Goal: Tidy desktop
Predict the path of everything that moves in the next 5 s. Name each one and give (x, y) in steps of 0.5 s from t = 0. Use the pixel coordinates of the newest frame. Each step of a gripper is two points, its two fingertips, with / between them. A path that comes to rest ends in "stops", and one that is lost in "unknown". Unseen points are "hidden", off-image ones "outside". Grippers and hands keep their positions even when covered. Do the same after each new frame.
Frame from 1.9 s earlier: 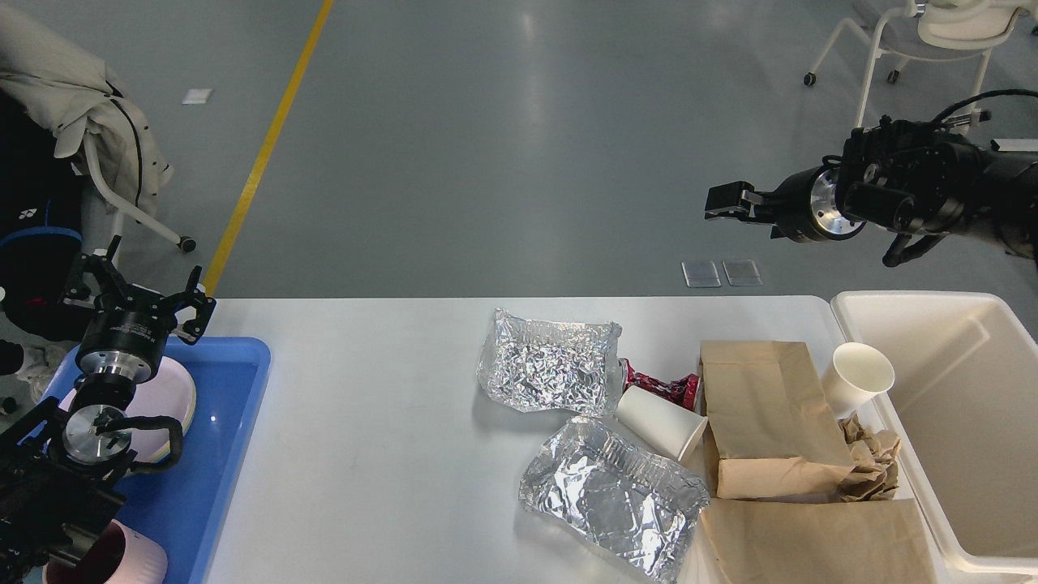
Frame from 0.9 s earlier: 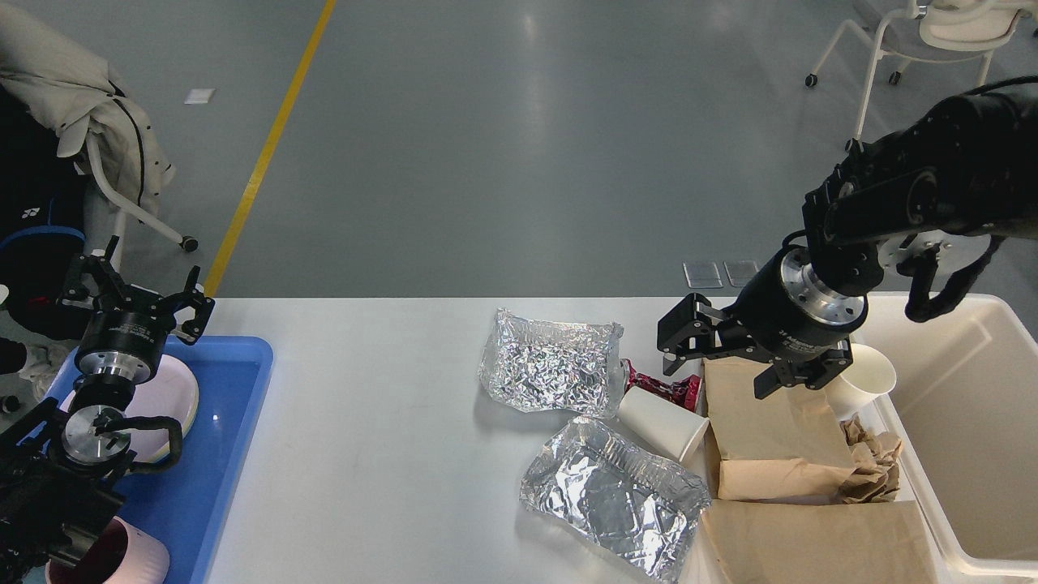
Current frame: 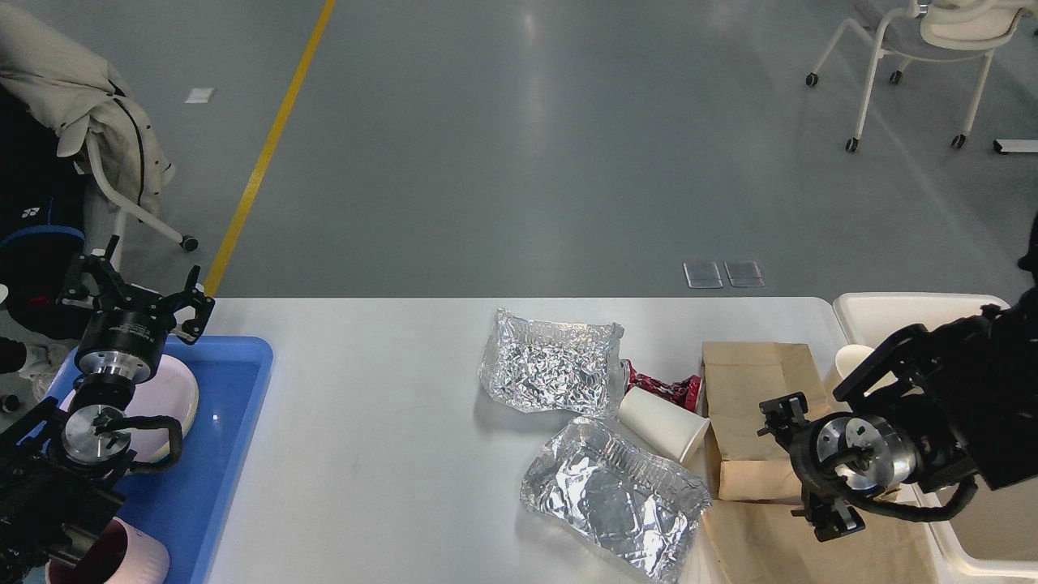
brown paper bag with folded end: (775, 420) (775, 420) (765, 418) (755, 415) (751, 400) (728, 361) (678, 309) (633, 316) (738, 298) (885, 297) (1005, 340)
crinkled foil tray: (551, 363) (551, 363) (543, 363) (534, 362) stops
crushed red can: (660, 386) (660, 386) (652, 386) (643, 386) (637, 386) (637, 386) (637, 386) hidden (637, 386) stops
robot's right gripper: (775, 423)/(807, 494) (754, 430)/(778, 498) (771, 445)/(778, 468) (757, 454)/(757, 454) (763, 435)/(763, 435) (771, 378)/(771, 378) (742, 293)/(742, 293) (672, 295)/(672, 295) (761, 291)/(761, 291) (951, 296)/(951, 296) outside

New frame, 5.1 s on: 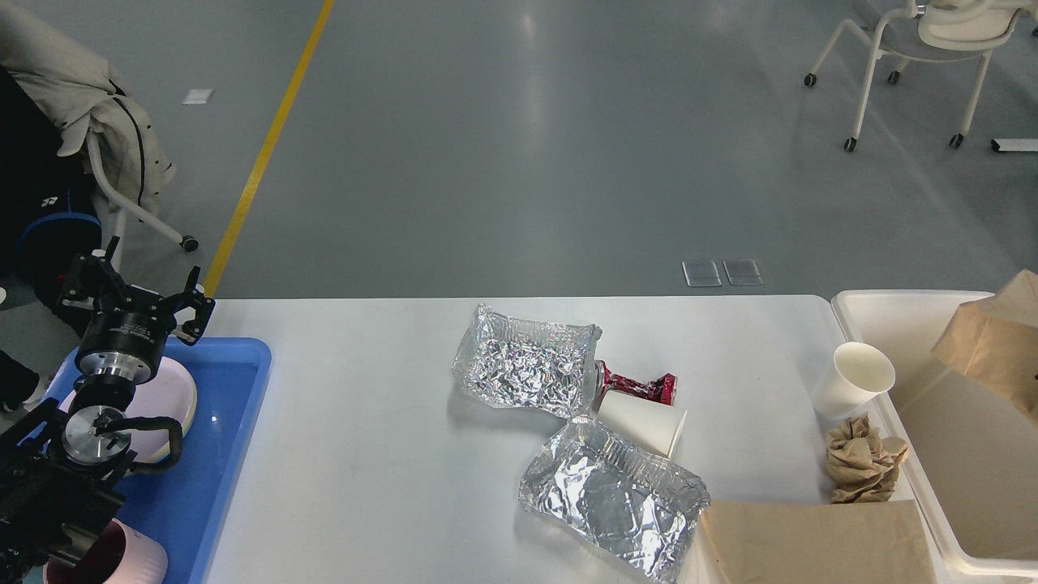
brown paper bag with folded end: (1017, 347) (996, 458) (937, 491) (936, 492) (936, 492) (936, 492) (936, 492) (936, 492) hidden (936, 492) hidden
robot's right gripper: outside outside outside outside (953, 164)/(1021, 200) (717, 204)/(792, 227) (660, 338)/(749, 346) (864, 411)/(956, 456) (886, 495)/(958, 568) (828, 557)/outside (795, 578)/outside

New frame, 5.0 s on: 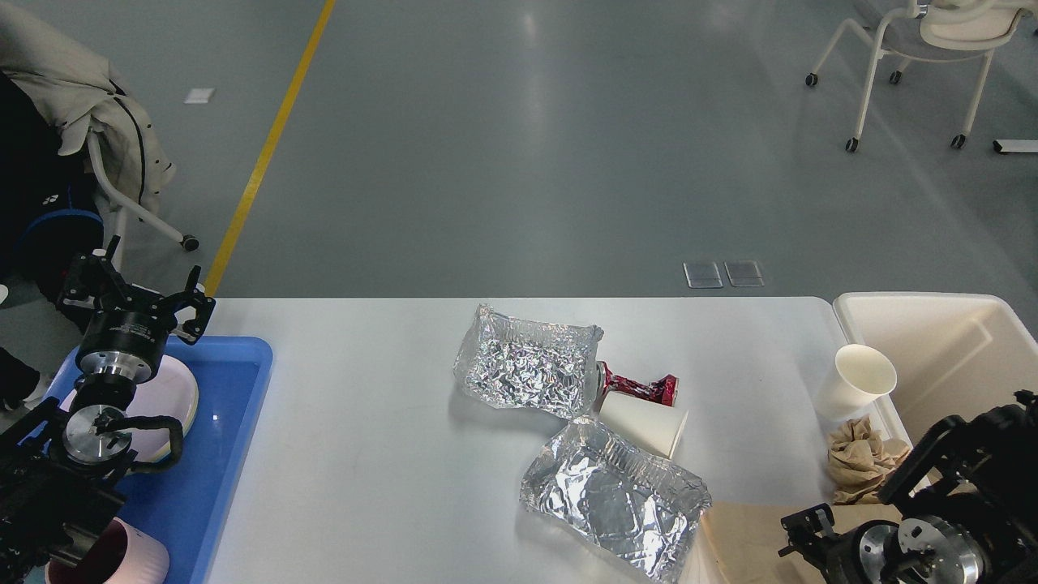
flat brown paper bag: (816, 555) (811, 558) (850, 558) (919, 429) (742, 299) (713, 231) (950, 260) (1036, 383) (1009, 387) (941, 421) (913, 435)
crumpled brown paper ball: (866, 462) (863, 455) (832, 433) stops
robot's right gripper: (799, 582)/outside outside outside (961, 456)/(961, 456) (753, 223)/(753, 223) (749, 248)/(749, 248) (988, 280)/(988, 280) outside (1030, 382)/outside (1012, 392)/outside outside

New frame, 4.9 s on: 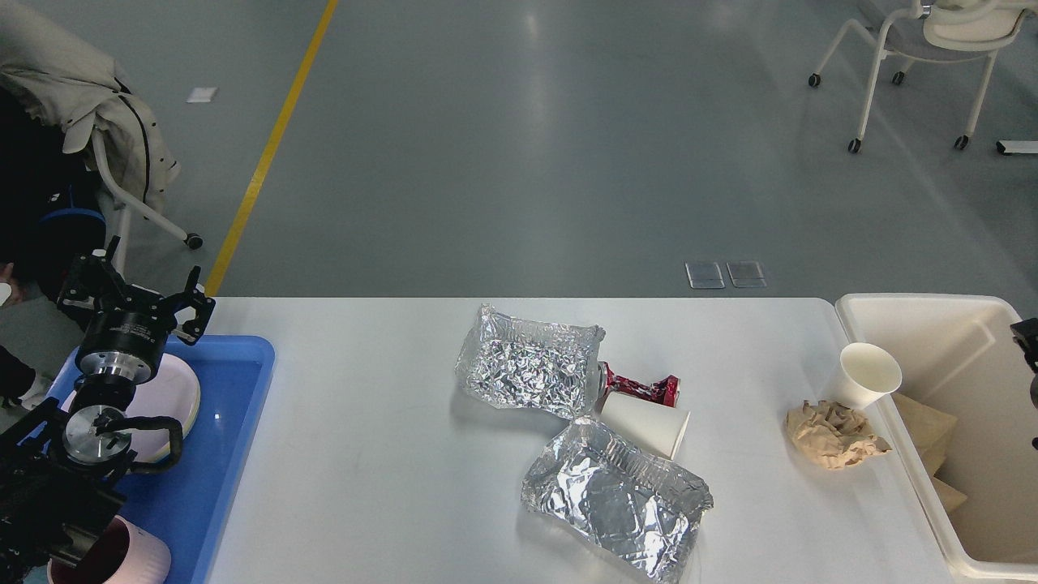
white paper cup: (860, 378) (860, 378) (860, 378) (860, 378) (860, 378) (860, 378) (857, 377) (854, 376) (849, 372) (751, 272) (651, 284)
robot's right gripper: (1033, 331)/outside (991, 201)/(1004, 268) (802, 156)/(853, 210) (636, 294)/(720, 299) (701, 331)/(781, 348) (809, 315)/(876, 351) (856, 362)/(900, 395) (867, 384)/(867, 384) (870, 385)/(870, 385) (808, 268)/(808, 268) (656, 277)/(656, 277)

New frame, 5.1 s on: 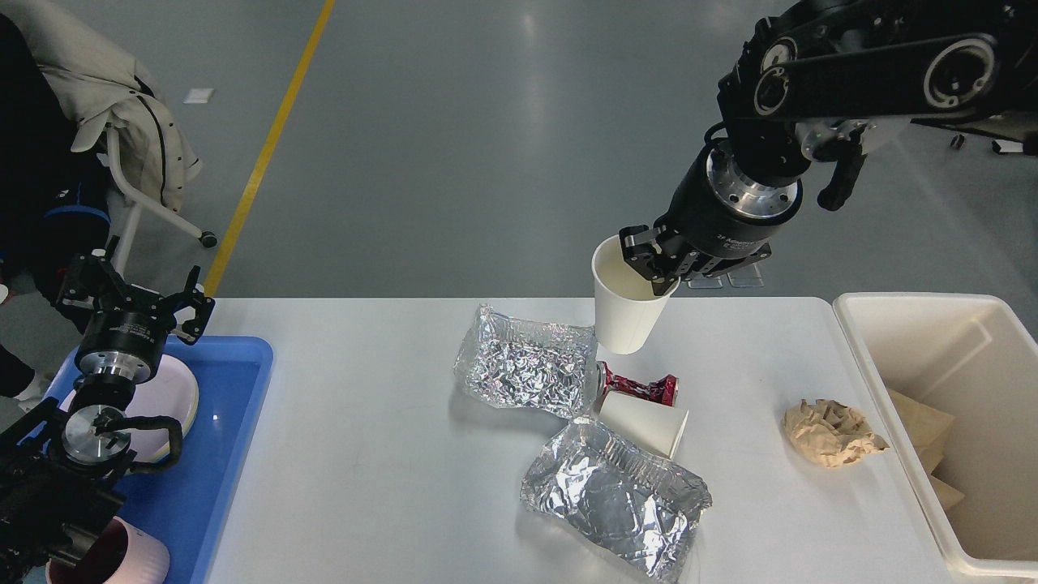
white paper cup: (631, 294) (866, 277) (1008, 336) hidden hidden hidden hidden hidden hidden hidden hidden
robot's right gripper: (652, 276)/(652, 276) (892, 273)/(892, 273) outside outside (982, 313)/(1029, 368) (734, 205)/(790, 244) (674, 303)/(750, 325) (813, 306)/(895, 325) (819, 354)/(883, 392) (803, 403)/(849, 442) (811, 431)/(811, 431)

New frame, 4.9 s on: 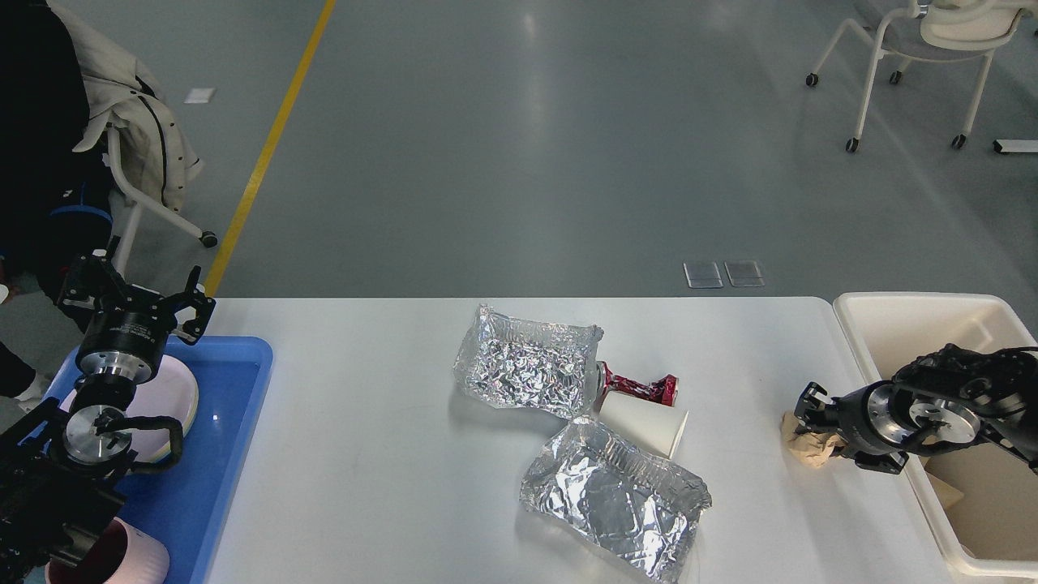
crumpled brown paper ball: (819, 436) (828, 401) (750, 312) (715, 321) hidden hidden (968, 485) hidden hidden hidden hidden
robot's right gripper: (811, 431)/(811, 431) (822, 395)/(822, 395) (742, 299)/(742, 299) (718, 308)/(718, 308) outside outside (1023, 307)/outside (862, 179)/(922, 217) (577, 291)/(651, 299) (569, 337)/(637, 349) (560, 322)/(621, 344)

